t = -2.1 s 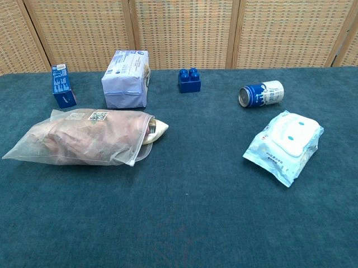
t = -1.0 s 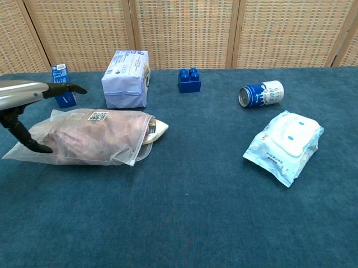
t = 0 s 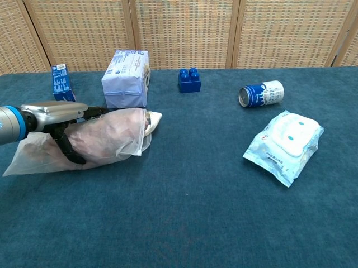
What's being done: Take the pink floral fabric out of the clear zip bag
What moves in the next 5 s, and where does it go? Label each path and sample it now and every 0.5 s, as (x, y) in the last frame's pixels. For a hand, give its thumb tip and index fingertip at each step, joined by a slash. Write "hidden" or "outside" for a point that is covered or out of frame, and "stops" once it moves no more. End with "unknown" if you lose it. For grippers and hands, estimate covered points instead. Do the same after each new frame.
clear zip bag: (84, 141) (91, 117) (129, 92) (166, 77) (192, 67) (200, 60) (207, 56) (215, 55) (224, 56) (232, 52) (233, 47)
pink floral fabric: (92, 138) (96, 110) (135, 83) (172, 68) (197, 58) (204, 52) (211, 47) (219, 46) (228, 47) (235, 43) (237, 39)
left robot hand: (85, 162)/(116, 113) (100, 130)/(116, 88) (136, 109)/(148, 63) (171, 97)/(182, 48) (197, 87)/(202, 36) (207, 78)/(205, 26) (216, 71)/(211, 19) (224, 69)/(219, 17) (232, 70)/(229, 16) (239, 65)/(236, 11) (240, 60)/(237, 5)
right robot hand: outside outside outside outside (332, 39)/(304, 9) (317, 35)/(291, 6) outside outside (273, 13)/(259, 0) (270, 17)/(261, 0) (269, 16)/(260, 2)

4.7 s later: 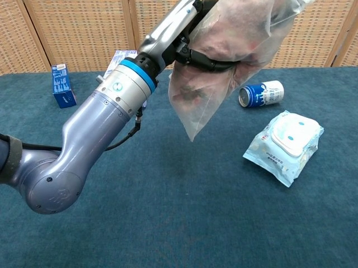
clear zip bag: (234, 49) (233, 46) (232, 47) (230, 47) (239, 52) (259, 81) (246, 108) (207, 118) (183, 119) (178, 122) (179, 124)
pink floral fabric: (237, 40) (237, 38) (235, 39) (234, 40) (242, 46) (258, 74) (244, 100) (206, 109) (183, 110) (178, 112) (179, 114)
left robot hand: (240, 62)/(238, 7) (241, 59)/(236, 4) (237, 61)/(233, 5) (231, 63)/(228, 5) (208, 70)/(208, 1) (160, 93)/(177, 21) (120, 124)/(148, 64) (105, 140)/(135, 81) (112, 157)/(141, 102) (129, 172)/(159, 123) (148, 174)/(175, 133)
right robot hand: (270, 17)/(260, 0) (267, 16)/(260, 3) (269, 15)/(263, 1) (271, 16)/(266, 1) (278, 22)/(272, 8) (279, 33)/(266, 21) (253, 46)/(231, 37) (212, 55)/(190, 44) (182, 62)/(164, 49) (176, 67)/(159, 53) (178, 68)/(160, 55)

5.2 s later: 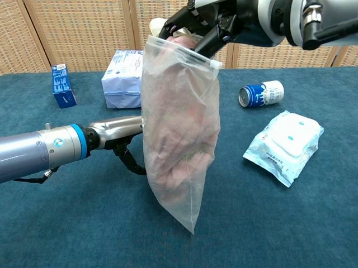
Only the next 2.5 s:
clear zip bag: (180, 125) (178, 123) (178, 118) (163, 106) (67, 113) (34, 116)
pink floral fabric: (180, 114) (178, 112) (179, 108) (189, 86) (262, 103) (277, 115)
left robot hand: (156, 173)/(181, 137) (153, 169)/(169, 151) (148, 160)/(161, 151) (103, 126)/(113, 114) outside outside
right robot hand: (179, 69)/(161, 55) (180, 68)/(164, 54) (191, 66)/(177, 53) (240, 52)/(232, 40) (316, 48)/(307, 43) (349, 69)/(328, 13)

